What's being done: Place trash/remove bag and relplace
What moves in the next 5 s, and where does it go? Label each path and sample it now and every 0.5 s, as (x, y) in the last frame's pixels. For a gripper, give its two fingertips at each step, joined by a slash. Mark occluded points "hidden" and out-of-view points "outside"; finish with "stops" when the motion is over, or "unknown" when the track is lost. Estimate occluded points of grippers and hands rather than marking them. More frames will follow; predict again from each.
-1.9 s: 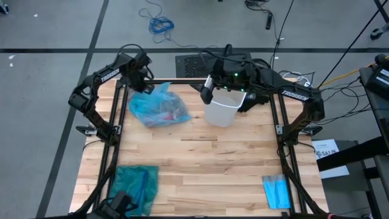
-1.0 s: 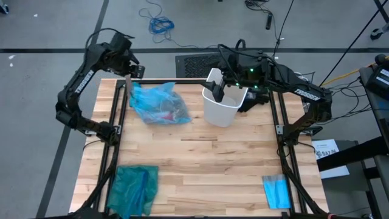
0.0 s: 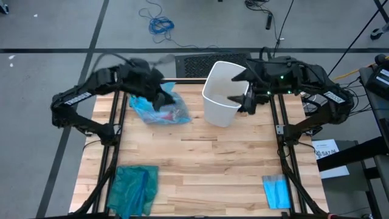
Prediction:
teal drawstring trash bag: (133, 190) (133, 190) (133, 190) (133, 190) (133, 190) (133, 190) (135, 191) (143, 193) (177, 164) (192, 158) (183, 164)
robot's left gripper: (172, 97)/(175, 101) (169, 153)/(172, 160) (145, 181)/(148, 190) (132, 198)/(138, 205) (129, 205)/(136, 212) (130, 201)/(137, 207) (128, 204)/(133, 209) (139, 205)/(139, 205) (161, 170)/(161, 170) (165, 166)/(165, 166) (158, 178)/(158, 178)
robot's right gripper: (228, 97)/(232, 81) (223, 119)/(223, 103) (211, 127)/(216, 114) (208, 124)/(213, 111) (208, 126)/(213, 112) (207, 125)/(213, 111) (208, 128)/(213, 114) (208, 129)/(213, 115) (213, 126)/(215, 110) (218, 106)/(226, 93) (223, 106)/(230, 92)

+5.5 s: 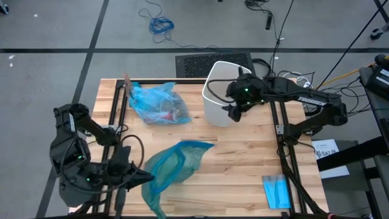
white plastic bin: (226, 94) (212, 100) (199, 106) (196, 107) (197, 107) (197, 107) (197, 107) (197, 107) (193, 105) (190, 112) (189, 115)
teal drawstring trash bag: (173, 170) (161, 178) (153, 185) (150, 188) (150, 189) (153, 185) (158, 178) (161, 174) (161, 174) (158, 180) (156, 184)
filled light blue trash bag: (159, 106) (158, 105) (155, 105) (152, 104) (152, 104) (152, 104) (152, 104) (152, 104) (149, 104) stops
robot's left gripper: (155, 177)/(155, 177) (134, 192)/(134, 192) (126, 200)/(126, 200) (126, 200)/(126, 200) (126, 200)/(126, 200) (133, 192)/(133, 192) (141, 184)/(141, 184) (143, 181)/(143, 181) (143, 182)/(143, 182) (135, 191)/(135, 191) (129, 196)/(129, 196)
robot's right gripper: (222, 108)/(226, 97) (206, 103)/(206, 103) (188, 114)/(188, 114) (183, 118)/(186, 113) (190, 108)/(196, 100) (207, 76)/(212, 70) (211, 79)/(214, 73) (210, 84)/(213, 79) (211, 83)/(211, 83) (213, 97)/(213, 97) (215, 103)/(216, 103)

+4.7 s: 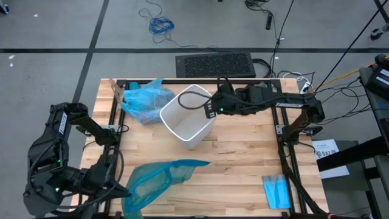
teal drawstring trash bag: (157, 182) (154, 186) (154, 186) (153, 187) (158, 184) (164, 180) (162, 177) (158, 175) (159, 156) (166, 127) (179, 98)
robot's left gripper: (131, 195)/(131, 195) (129, 197)/(129, 197) (129, 197)/(129, 197) (128, 200)/(128, 200) (128, 195)/(128, 195) (132, 194)/(132, 194) (132, 194)/(132, 194) (119, 194)/(119, 194) (103, 155)/(103, 155) (119, 92)/(119, 92) (155, 50)/(155, 50)
robot's right gripper: (216, 104)/(216, 104) (212, 104)/(216, 103) (214, 99)/(222, 96) (222, 88)/(228, 81) (236, 80)/(242, 72) (236, 86)/(242, 78) (240, 82)/(238, 71) (234, 101)/(233, 93) (235, 93)/(234, 85) (234, 81)/(235, 73) (235, 75)/(236, 67)

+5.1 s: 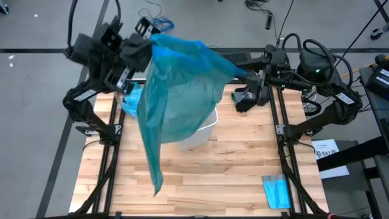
teal drawstring trash bag: (181, 94) (191, 89) (193, 89) (194, 89) (194, 89) (195, 92) (195, 102) (194, 102) (195, 98) (196, 101) (192, 104)
robot's left gripper: (155, 45)/(155, 45) (184, 41)/(184, 41) (189, 57)/(189, 57) (186, 61)/(186, 61) (199, 61)/(199, 61) (182, 59)/(182, 59) (193, 83)/(193, 83) (192, 78)/(192, 78) (191, 76)/(191, 76) (188, 90)/(188, 90) (174, 98)/(174, 98)
robot's right gripper: (235, 74)/(236, 66) (243, 64)/(245, 57) (228, 92)/(229, 84) (210, 112)/(210, 104) (216, 100)/(218, 91) (218, 93)/(219, 85) (214, 100)/(215, 92) (199, 120)/(199, 114) (181, 118)/(181, 116) (195, 113)/(195, 113) (214, 102)/(214, 102)

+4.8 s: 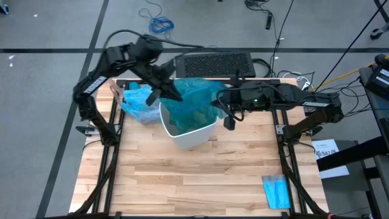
teal drawstring trash bag: (193, 104) (189, 105) (191, 105) (190, 105) (195, 103) (197, 104) (198, 107) (197, 109) (194, 110) (191, 111) (193, 113)
robot's left gripper: (181, 101)/(181, 101) (161, 91)/(161, 91) (170, 96)/(170, 96) (169, 97)/(169, 97) (169, 93)/(169, 93) (178, 100)/(178, 100) (157, 98)/(157, 98) (174, 102)/(174, 102) (160, 101)/(160, 101) (160, 104)/(160, 104) (156, 97)/(156, 97)
robot's right gripper: (211, 104)/(211, 104) (209, 109)/(210, 103) (209, 98)/(211, 86) (206, 92)/(207, 83) (210, 90)/(210, 90) (213, 101)/(213, 101) (197, 118)/(197, 118) (195, 105)/(195, 105) (190, 119)/(190, 119) (192, 128)/(192, 128) (192, 134)/(192, 134)

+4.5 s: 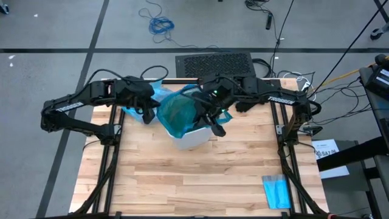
white plastic bin: (189, 118) (191, 119) (192, 119) (195, 114) (195, 111) (195, 113) stops
teal drawstring trash bag: (191, 111) (193, 113) (196, 115) (197, 113) (197, 111) (197, 109) (198, 109) (198, 108) (198, 106) stops
robot's left gripper: (160, 104)/(160, 104) (156, 97)/(156, 97) (168, 102)/(168, 102) (173, 100)/(173, 100) (171, 101)/(171, 101) (172, 100)/(172, 100) (172, 100)/(172, 100) stops
robot's right gripper: (192, 128)/(192, 128) (192, 134)/(192, 134) (197, 139)/(197, 139) (197, 141)/(197, 141) (197, 138)/(197, 137) (204, 143)/(201, 134) (214, 129)/(212, 119) (207, 89)/(210, 80) (205, 81)/(205, 80) stops

